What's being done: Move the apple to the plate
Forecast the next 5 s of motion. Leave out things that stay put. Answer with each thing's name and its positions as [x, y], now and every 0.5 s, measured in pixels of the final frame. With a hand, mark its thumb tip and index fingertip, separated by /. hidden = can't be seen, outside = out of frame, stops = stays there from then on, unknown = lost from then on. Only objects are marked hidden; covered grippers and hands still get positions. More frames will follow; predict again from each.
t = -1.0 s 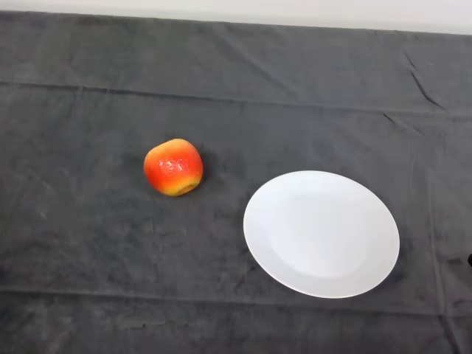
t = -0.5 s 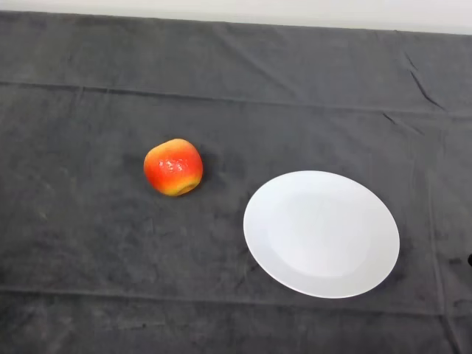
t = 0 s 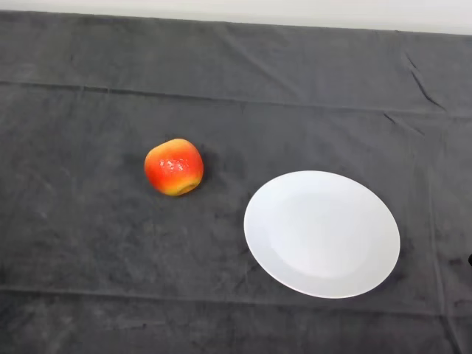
red and yellow apple: [173, 167] [180, 165] [172, 167] [175, 166] [175, 166] [175, 166] [175, 166] [175, 166] [175, 166] [177, 167] [184, 169]
left black robot hand: outside outside outside [20, 194]/[0, 100] [62, 178]/[0, 74] [121, 195]/[17, 73] [158, 203]/[74, 73] [195, 212]/[128, 84] [217, 218]/[160, 90] [218, 218]/[153, 111] [212, 188]/[196, 133]

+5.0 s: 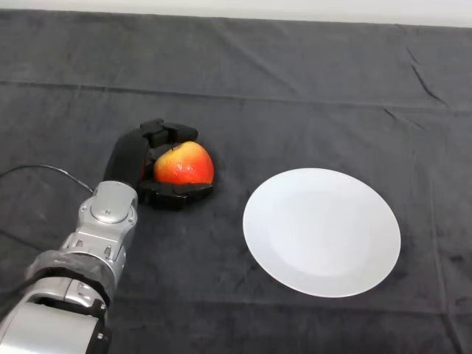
red and yellow apple: [184, 169] [187, 151] [245, 142] [306, 154] [321, 189] [328, 210] [327, 226] stops
left black robot hand: [212, 188]/[196, 133] [216, 171]/[201, 116] [271, 169]/[264, 105] [324, 191]/[339, 119] [336, 226]/[358, 157] [340, 250]/[367, 181] [318, 271]/[336, 128] [257, 208]/[244, 64] [169, 173]/[72, 32] [83, 178]/[0, 66] [38, 206]/[0, 111]

